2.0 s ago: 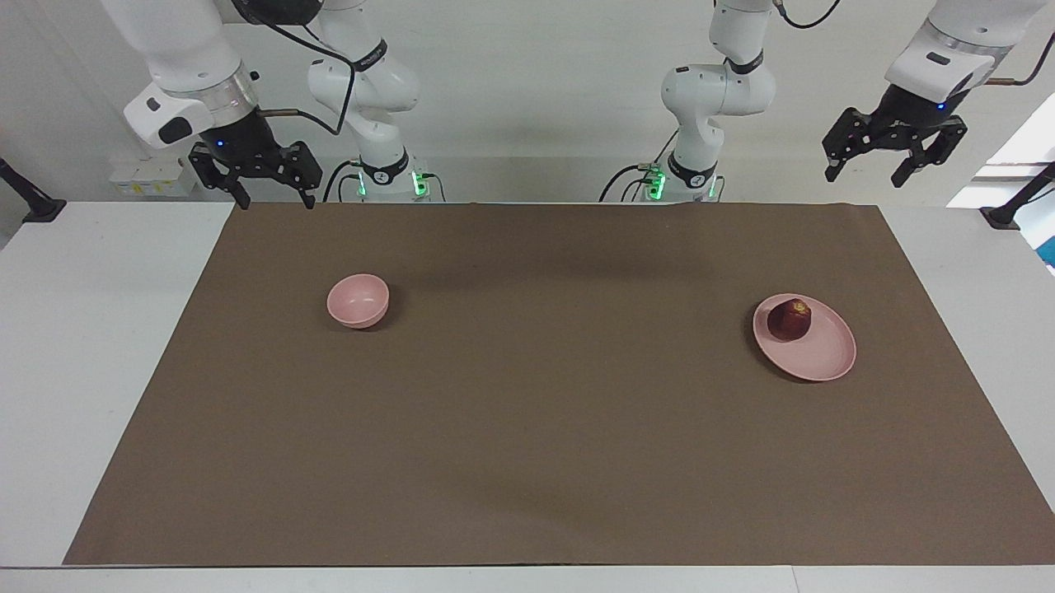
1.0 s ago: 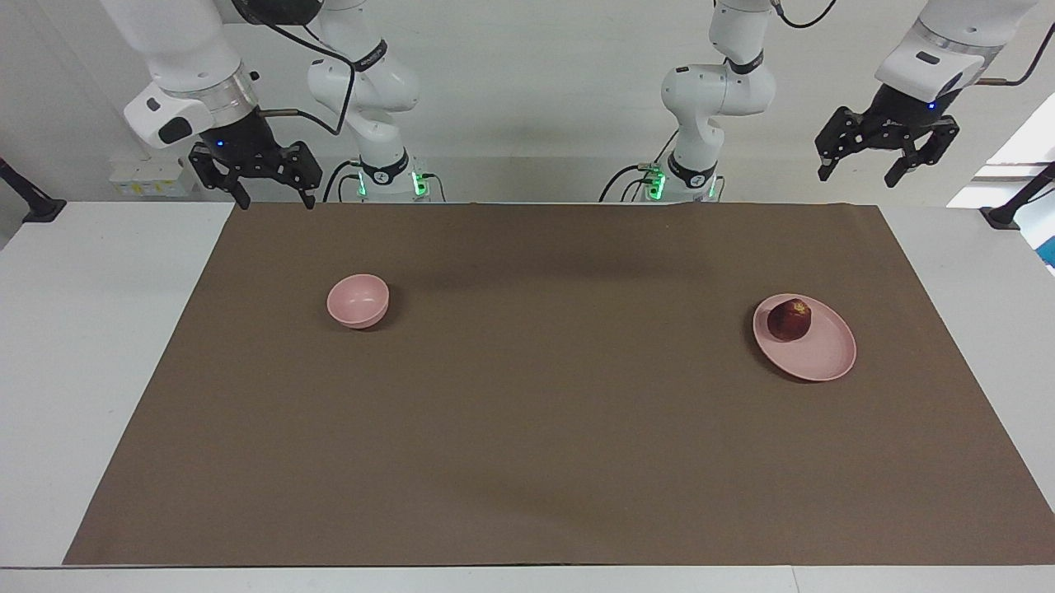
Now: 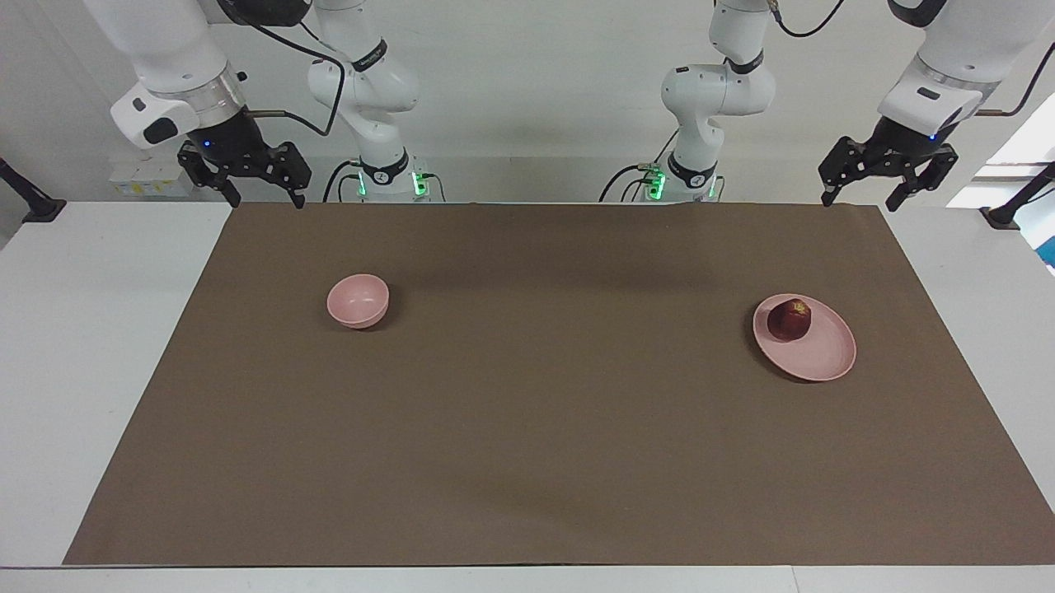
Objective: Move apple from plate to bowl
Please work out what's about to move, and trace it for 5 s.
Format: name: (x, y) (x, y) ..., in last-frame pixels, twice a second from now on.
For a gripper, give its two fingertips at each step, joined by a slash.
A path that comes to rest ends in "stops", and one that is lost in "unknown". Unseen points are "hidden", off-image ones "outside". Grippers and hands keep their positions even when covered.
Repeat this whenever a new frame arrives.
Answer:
dark red apple: (790, 320) (790, 320) (790, 320) (790, 320) (790, 321) (774, 316) (737, 306) (665, 296) (614, 286) (578, 279) (567, 273)
robot's left gripper: (829, 203)/(889, 207) (815, 250)/(869, 253) (799, 289)/(849, 290) (782, 317)/(827, 318) (782, 326)/(811, 326) (790, 321)/(820, 322) (737, 305)/(761, 311) (663, 293)/(680, 305) (599, 278)/(617, 292) (583, 272)/(600, 287) (566, 264)/(584, 279)
robot's right gripper: (239, 202)/(298, 204) (244, 198)/(303, 199) (257, 196)/(315, 198) (293, 211)/(350, 215) (310, 217)/(366, 221) (332, 221)/(383, 226) (399, 233)/(442, 245) (482, 248)/(510, 274) (519, 252)/(540, 283) (537, 259)/(556, 290) (538, 263)/(557, 294)

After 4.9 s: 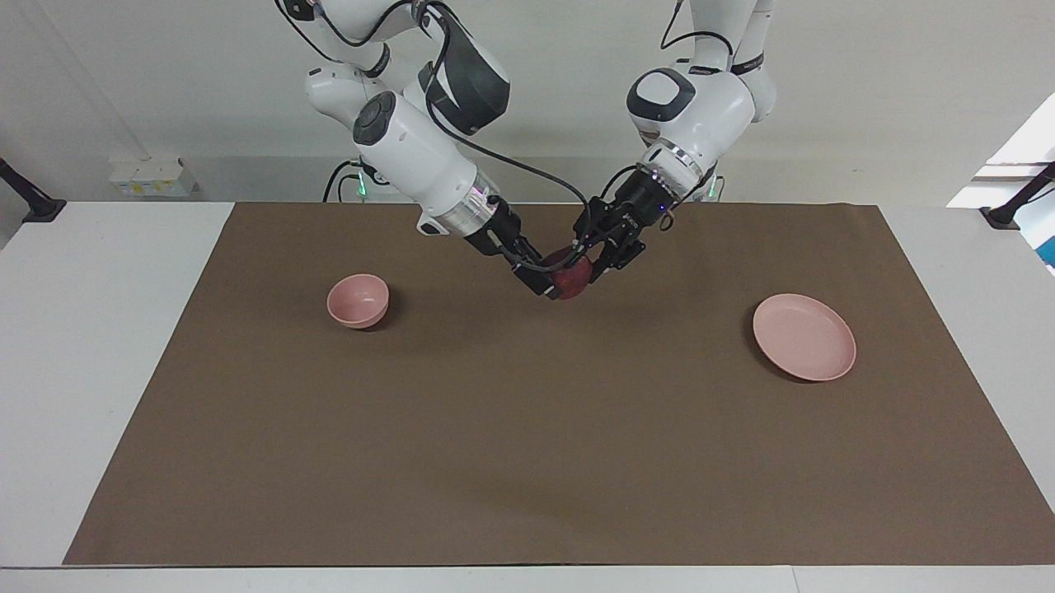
dark red apple: (567, 273) (567, 273) (566, 273) (556, 274) (519, 277) (448, 282) (390, 287) (368, 294) stops
robot's left gripper: (567, 265)/(585, 280) (567, 265)/(584, 279) (567, 266)/(584, 280) (585, 264)/(609, 285) (620, 276)/(654, 297) (712, 272)/(769, 283) (793, 218)/(854, 223) (815, 196)/(875, 199) (834, 197)/(893, 199) stops
robot's right gripper: (537, 262)/(556, 293) (550, 264)/(572, 294) (552, 270)/(569, 293) (546, 273)/(563, 296) (505, 279)/(524, 298) (436, 285)/(460, 301) (372, 291)/(401, 303) (348, 299)/(377, 305) (339, 300)/(370, 305) (295, 294)/(343, 296) (251, 240)/(306, 242)

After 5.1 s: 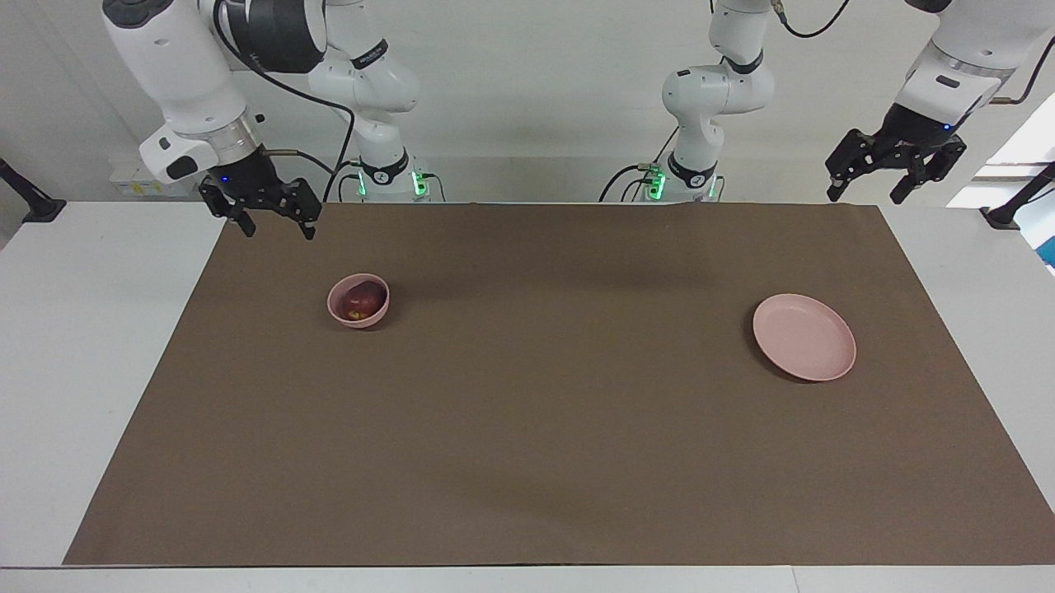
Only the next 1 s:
robot's right gripper: (256, 231)/(311, 234) (262, 185)/(320, 188) (263, 181)/(322, 184)

